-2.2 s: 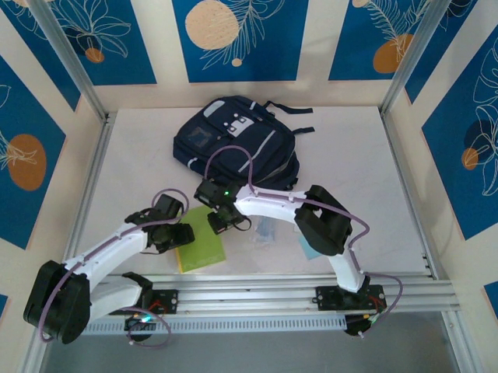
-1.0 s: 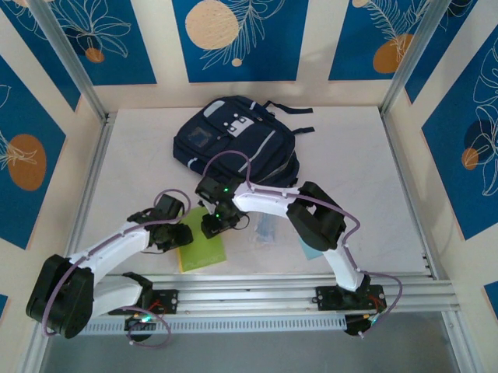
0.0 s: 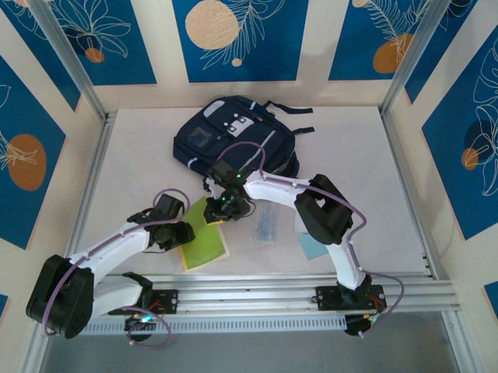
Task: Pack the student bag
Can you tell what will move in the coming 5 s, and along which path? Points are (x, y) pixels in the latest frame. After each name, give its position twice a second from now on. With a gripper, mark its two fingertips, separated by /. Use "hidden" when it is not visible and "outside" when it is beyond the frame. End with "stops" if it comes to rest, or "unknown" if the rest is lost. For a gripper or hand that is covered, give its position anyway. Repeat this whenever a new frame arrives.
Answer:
green notebook: (200, 235) (205, 216) (223, 168) (243, 153) (235, 163) (227, 168) (220, 155) (213, 142) (208, 135) (219, 139) (281, 142)
left gripper: (193, 235)/(193, 238) (197, 202)/(198, 208) (201, 145)/(204, 161) (223, 141)/(214, 165) (223, 153)/(217, 168) (221, 161)/(218, 169) (214, 150)/(210, 159) (206, 139)/(202, 149) (201, 135)/(197, 146) (209, 143)/(204, 155) (249, 149)/(241, 169)
right gripper: (205, 219)/(208, 224) (209, 195)/(212, 201) (231, 146)/(232, 152) (253, 137)/(254, 142) (248, 150)/(249, 155) (242, 160)/(243, 166) (231, 162)/(235, 173) (219, 164)/(227, 180) (214, 161)/(221, 176) (230, 153)/(233, 160) (288, 152)/(291, 159)

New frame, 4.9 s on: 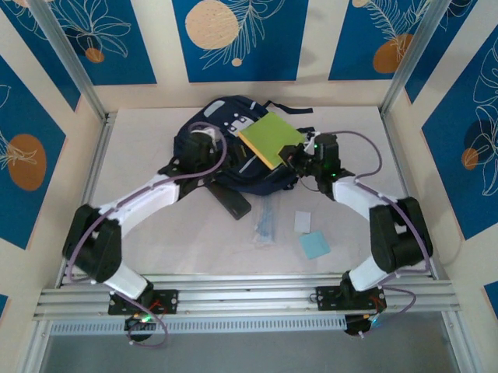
green notebook: (272, 140) (319, 148) (347, 151) (326, 149) (316, 148) (314, 153) (314, 156) stops
left gripper: (244, 147)/(237, 168) (270, 159)/(260, 175) (281, 170)/(275, 177) (272, 153)/(269, 156) (270, 150)/(268, 154) (277, 158)/(271, 165) (282, 162)/(272, 171) (279, 167)/(271, 174) (279, 166)/(270, 173) (279, 164)/(270, 171) (275, 162)/(272, 166)
right gripper: (280, 151)/(282, 158) (321, 158)/(324, 164) (346, 161)/(349, 167) (331, 161)/(333, 166) (322, 159)/(324, 164) (319, 163)/(322, 168) (319, 166)/(321, 171) stops

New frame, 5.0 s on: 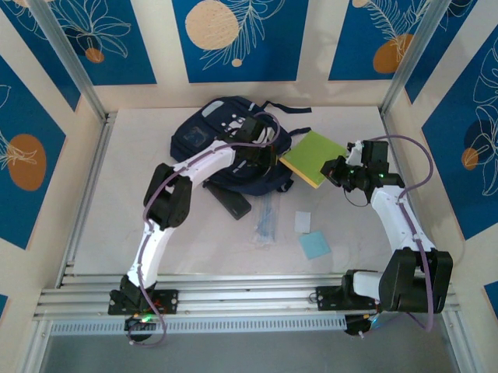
green notebook: (314, 159) (314, 165) (288, 162) (254, 155) hidden hidden hidden hidden hidden hidden hidden
navy backpack: (233, 145) (233, 145) (234, 145) (234, 145) (236, 147) (238, 148) (239, 148) (239, 148) (242, 149) (246, 151) (248, 152)
left gripper: (275, 162)/(272, 166) (272, 151)/(270, 155) (267, 133)/(266, 138) (266, 126)/(265, 130) (268, 130)/(266, 135) (272, 138)/(264, 150) (225, 155)/(212, 176) (209, 161)/(203, 172) (212, 163)/(209, 169) (217, 165)/(215, 170) (219, 168)/(217, 173)
right gripper: (321, 168)/(324, 173) (322, 174)/(324, 179) (299, 170)/(301, 176) (266, 163)/(268, 169) (265, 157)/(271, 169) (282, 161)/(282, 173) (279, 164)/(277, 176) (267, 171)/(264, 183) (241, 179)/(238, 193) (222, 183)/(219, 198) (217, 184)/(216, 193)

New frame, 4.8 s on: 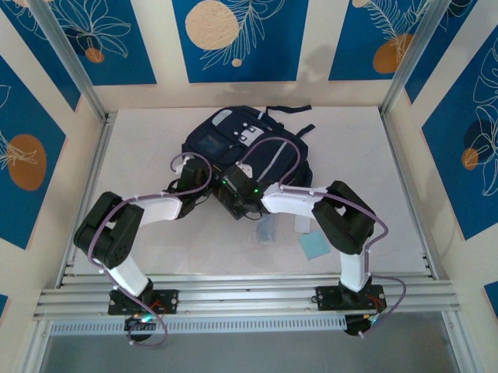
navy backpack: (248, 152) (248, 152) (251, 152) (251, 150) (254, 147) (249, 144) (244, 145) (242, 148) (241, 150) (236, 145) (229, 142)
left gripper: (219, 167)/(217, 173) (220, 168)/(218, 174) (226, 170)/(223, 175) (226, 169)/(223, 174) (225, 147)/(216, 163) (229, 141)/(215, 164) (226, 144)/(212, 167) (216, 142)/(204, 162) (205, 141)/(195, 158) (207, 152)/(191, 176) (215, 164)/(203, 192)
right gripper: (219, 183)/(217, 195) (216, 185)/(216, 190) (235, 190)/(235, 195) (261, 195)/(262, 200) (269, 187)/(270, 194) (249, 170)/(249, 179) (244, 164)/(244, 174) (258, 167)/(258, 176) (271, 170)/(273, 178) (242, 161)/(243, 169) (222, 156)/(223, 164)

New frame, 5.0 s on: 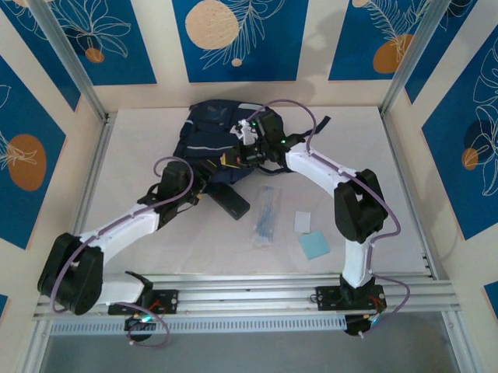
navy backpack: (229, 142) (229, 144) (229, 146) (223, 151) (217, 155) (219, 156) (219, 157) (221, 157) (223, 153) (222, 147) (219, 147)
left gripper: (215, 164)/(203, 192) (213, 172)/(205, 190) (209, 176)/(206, 181) (194, 175)/(191, 180) (179, 175)/(176, 180) (183, 183)/(181, 188) (185, 191)/(183, 195) (184, 188)/(182, 193) (183, 177)/(180, 182) (179, 157)/(177, 162) (190, 150)/(187, 155)
right gripper: (222, 156)/(223, 164) (232, 175)/(233, 181) (257, 173)/(259, 179) (276, 165)/(279, 170) (296, 157)/(298, 162) (265, 157)/(267, 163) (242, 153)/(245, 160) (232, 165)/(235, 173) (237, 170)/(240, 178) (257, 159)/(259, 166) (264, 157)/(266, 162)

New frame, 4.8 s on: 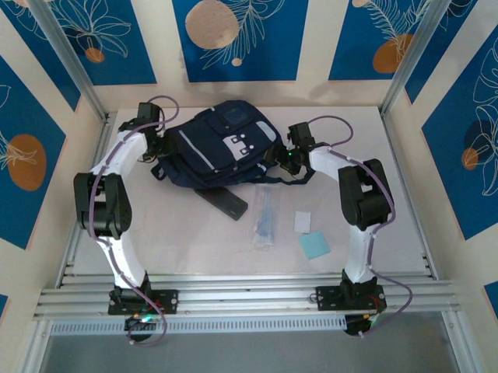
left gripper: (176, 145)/(174, 150) (212, 157)/(207, 163) (248, 169)/(240, 176) (236, 176)/(226, 179) (235, 176)/(225, 179) (225, 173)/(217, 176) (228, 180)/(219, 181) (235, 180)/(226, 181) (229, 181)/(221, 182) (222, 178)/(216, 180) (225, 177)/(218, 179)
right gripper: (265, 155)/(267, 160) (264, 160)/(266, 165) (263, 166)/(265, 170) (263, 166)/(265, 170) (261, 166)/(262, 171) (263, 166)/(265, 170) stops

